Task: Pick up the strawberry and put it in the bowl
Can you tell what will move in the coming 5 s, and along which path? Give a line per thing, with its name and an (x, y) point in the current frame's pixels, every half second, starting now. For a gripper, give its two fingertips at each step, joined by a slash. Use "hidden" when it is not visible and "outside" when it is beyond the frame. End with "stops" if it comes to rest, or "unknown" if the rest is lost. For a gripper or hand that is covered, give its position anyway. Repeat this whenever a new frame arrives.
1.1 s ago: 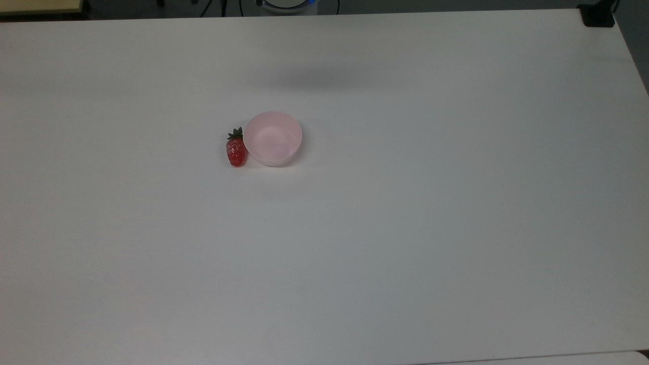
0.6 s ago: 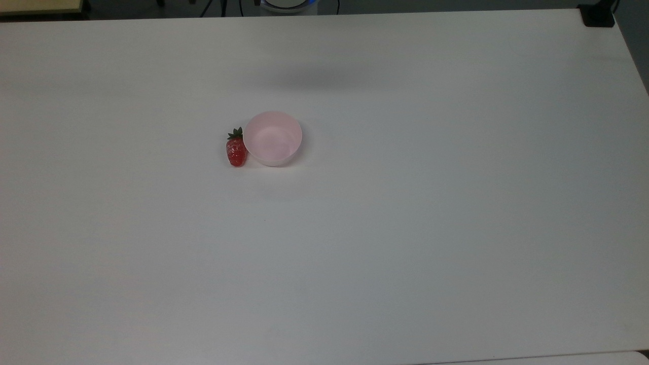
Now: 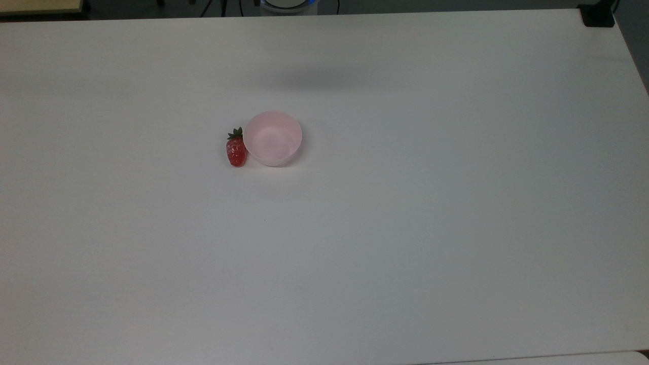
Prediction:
red toy strawberry: (236, 152) (236, 152) (236, 152) (236, 152) (236, 152) (236, 152) (236, 152) (231, 152) (229, 150) (268, 133) (276, 136)
green strawberry leaf cap: (235, 135) (235, 135) (235, 135) (235, 135) hidden hidden hidden hidden hidden (234, 149) (234, 149)
gripper: (196, 2)/(254, 2) (180, 17)/(235, 20) (162, 77)/(207, 84) (189, 114)/(208, 118) (194, 135)/(225, 147) (207, 140)/(239, 151) (216, 144)/(248, 155) (225, 148)/(247, 156) (223, 149)/(240, 154) (261, 130)/(280, 133) (272, 133)/(293, 135)

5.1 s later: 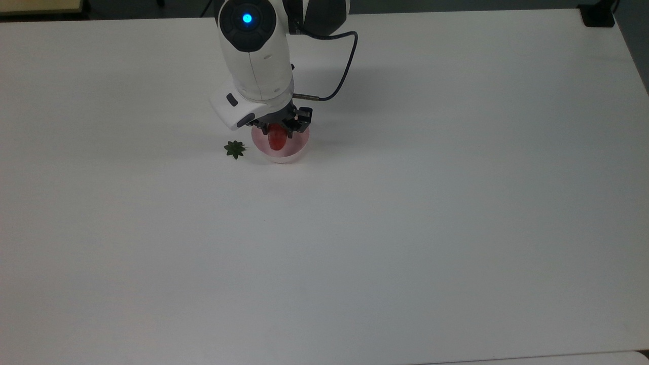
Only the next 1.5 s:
gripper: (269, 133)/(292, 135) (260, 128)/(297, 132) (240, 86)/(288, 92) (228, 20)/(282, 26)

